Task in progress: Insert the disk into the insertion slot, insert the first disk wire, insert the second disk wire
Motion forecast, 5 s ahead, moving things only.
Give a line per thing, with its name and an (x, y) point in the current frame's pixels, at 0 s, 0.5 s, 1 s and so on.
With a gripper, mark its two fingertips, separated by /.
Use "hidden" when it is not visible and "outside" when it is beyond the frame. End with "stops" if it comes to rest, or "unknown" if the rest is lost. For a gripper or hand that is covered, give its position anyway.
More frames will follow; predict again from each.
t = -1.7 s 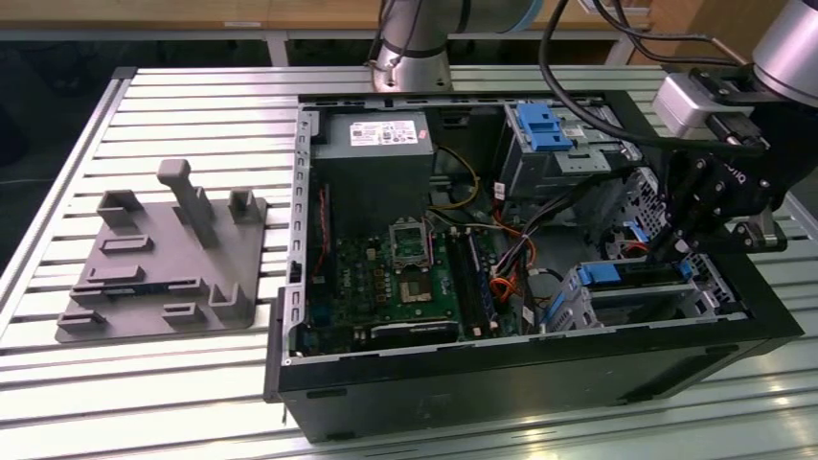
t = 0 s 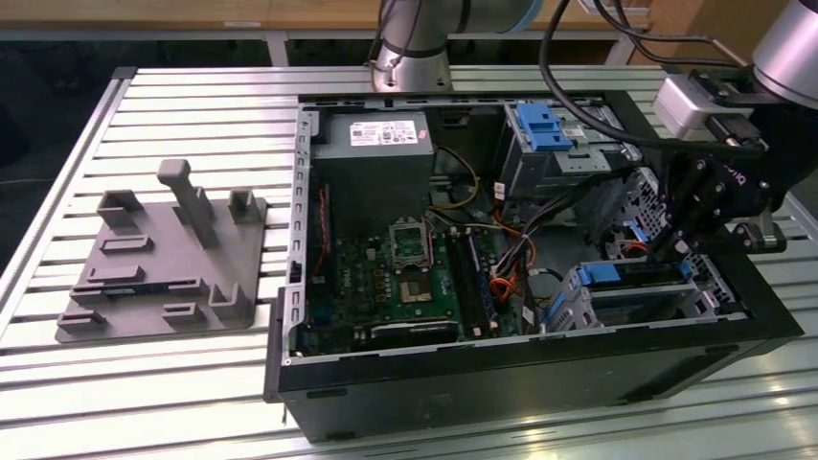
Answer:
gripper: (660, 255)/(664, 261) (660, 255)/(664, 261) (659, 256)/(663, 261) (659, 257)/(662, 262) (658, 257)/(661, 263) (657, 258)/(661, 264) (656, 259)/(660, 265) (655, 261)/(659, 266) (654, 262)/(658, 268) (651, 254)/(663, 273) (657, 233)/(680, 269)

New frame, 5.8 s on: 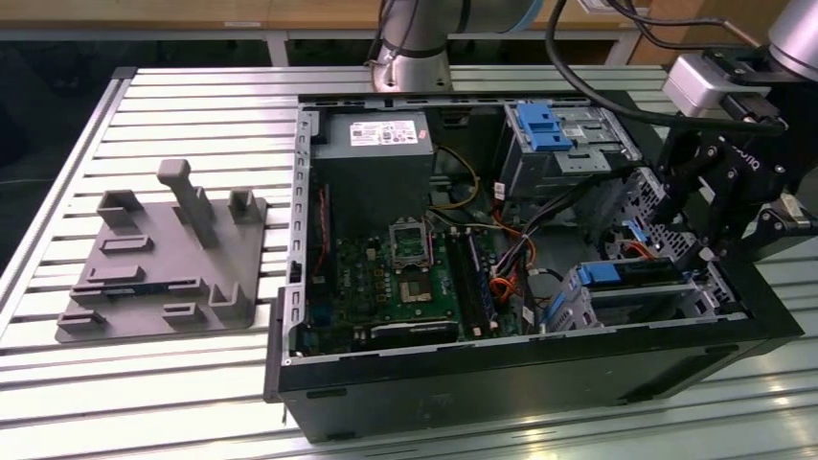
gripper: (659, 226)/(686, 268) (659, 226)/(686, 268) (659, 226)/(686, 268) (656, 221)/(683, 262) (650, 214)/(678, 252) (648, 218)/(678, 252) (630, 219)/(658, 254) (624, 218)/(652, 253) (622, 216)/(648, 249) (617, 212)/(645, 243) (621, 215)/(651, 242)

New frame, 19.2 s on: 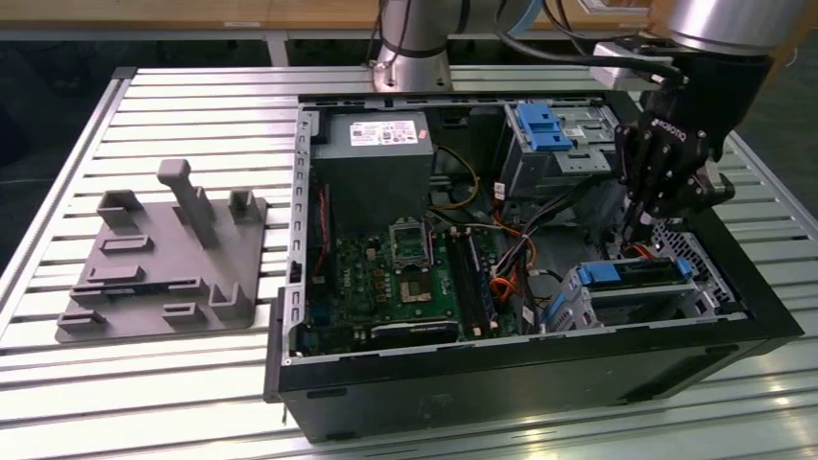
blue SATA data cable: (622, 235) (622, 236) (622, 237) (625, 242) (626, 244) (627, 245) (627, 246) (627, 246) stops
gripper: (630, 238)/(633, 241) (626, 235)/(629, 238) (628, 240)/(631, 243) (633, 248)/(635, 252) (633, 249)/(636, 253) (630, 245)/(633, 249) (632, 247)/(635, 250) (633, 247)/(635, 251) (635, 250)/(637, 254) stops

